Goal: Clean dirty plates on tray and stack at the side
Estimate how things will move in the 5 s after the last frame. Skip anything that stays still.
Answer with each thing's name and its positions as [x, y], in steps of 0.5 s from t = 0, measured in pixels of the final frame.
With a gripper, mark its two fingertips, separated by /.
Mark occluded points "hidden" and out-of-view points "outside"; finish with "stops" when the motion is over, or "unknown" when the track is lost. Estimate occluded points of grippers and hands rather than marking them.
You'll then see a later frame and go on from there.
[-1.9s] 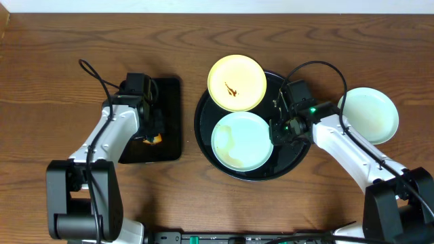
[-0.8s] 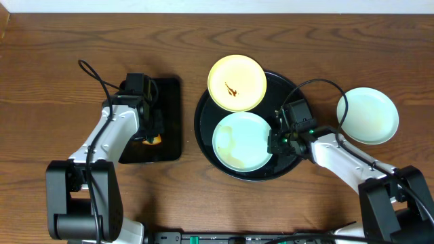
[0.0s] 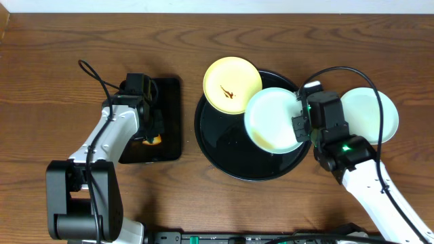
stained pale green plate: [277, 121] [275, 112] [277, 104] [293, 110] [334, 105] [358, 109] [369, 115] stops
yellow plate: [233, 85] [233, 85] [233, 85] [233, 85] [233, 85] [233, 85] [233, 85] [233, 85] [233, 85] [233, 90] [233, 95]
robot's right gripper: [306, 110]/[306, 110] [299, 103]/[299, 103] [301, 96]/[301, 96] [315, 106]/[315, 106] [368, 110]/[368, 110] [405, 122]/[405, 122] [396, 110]/[407, 122] [321, 101]/[332, 105] [274, 76]/[290, 72] [258, 85]/[271, 84] [259, 93]/[259, 93]

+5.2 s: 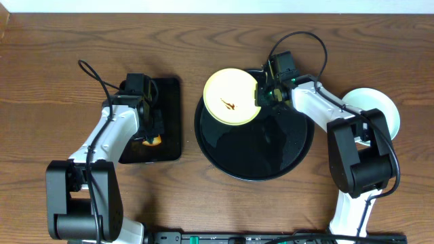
yellow plate: [233, 97] [249, 121] [255, 127] [251, 131] [251, 132] [251, 133] [249, 132] [240, 127] [236, 125] stops
green and orange sponge: [152, 131] [152, 131] [162, 124] [229, 122] [252, 138] [250, 140] [238, 131] [222, 119] [185, 114] [159, 115] [146, 118]
robot's left gripper: [149, 131]/[152, 131] [149, 131]/[152, 131] [163, 123]/[164, 122] [225, 123]/[227, 123] [254, 139]/[255, 139] [247, 143]/[249, 143] [235, 135]/[237, 135] [218, 121]/[219, 121] [182, 116]/[184, 115] [156, 113]/[157, 113] [144, 126]/[145, 126]
robot's right gripper: [260, 100]/[260, 100] [279, 122]/[279, 122] [284, 128]/[284, 128] [280, 130]/[280, 130] [279, 131]/[279, 131] [280, 132]/[280, 132] [281, 134]/[281, 134] [280, 134]/[283, 134] [266, 123]/[277, 123] [258, 123]/[270, 123] [259, 125]/[270, 125]

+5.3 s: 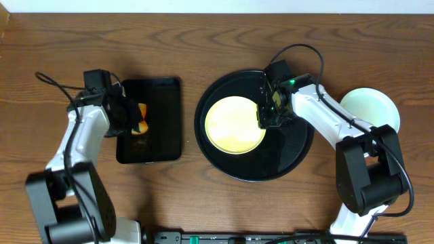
yellow plate: [235, 125] [235, 125] [235, 125] [235, 125] [235, 125] [234, 125] [235, 124] [250, 112] [266, 96] [267, 90] [269, 84]
green and orange sponge: [138, 119] [148, 126] [154, 125] [158, 121] [159, 125] stops
black rectangular tray: [150, 120] [150, 120] [153, 120] [159, 120] stops
robot's left gripper: [135, 120]/[136, 119] [147, 126]/[149, 126] [163, 127]/[164, 127] [155, 122]/[159, 121] [148, 133]/[163, 131] [142, 135]/[161, 131] stops
robot's right gripper: [259, 125]/[269, 125] [260, 126]/[270, 127] [260, 127]/[270, 127] [260, 127]/[270, 127] [256, 124]/[271, 124] [255, 122]/[269, 122] [260, 124]/[260, 124] [283, 98]/[283, 98] [296, 89]/[296, 89] [288, 85]/[288, 85] [291, 84]/[291, 84]

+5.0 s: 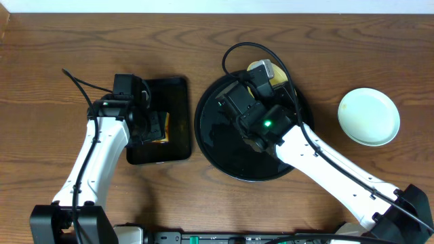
yellow plate: [269, 84] [308, 90] [357, 97] [370, 116] stops
robot's left gripper: [142, 135]/[161, 131] [142, 135]/[161, 131] [142, 135]/[161, 131] [142, 135]/[162, 131] [152, 130]/[179, 131] [136, 142]/[166, 140] [122, 154]/[155, 153] stops
robot's right gripper: [291, 84]/[291, 84] [321, 91]/[321, 91] [390, 108]/[390, 108] [396, 107]/[408, 115] [344, 103]/[357, 107] [313, 129]/[348, 132] [315, 151]/[352, 153] [315, 151]/[352, 154] [323, 147]/[363, 147] [325, 135]/[366, 132] [315, 139]/[352, 138]

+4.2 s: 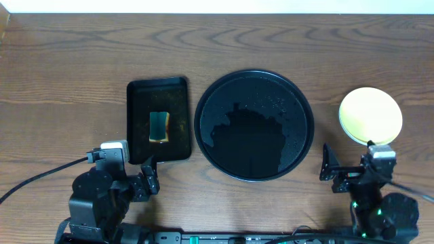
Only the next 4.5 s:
robot's left gripper: [122, 156]/[155, 156] [122, 156]/[155, 156] [122, 156]/[155, 156] [122, 156]/[155, 156] [122, 157]/[155, 156] [117, 159]/[148, 154] [121, 137]/[151, 135] stops
robot's right gripper: [325, 143]/[366, 141] [322, 134]/[361, 132] [315, 139]/[352, 138] stops

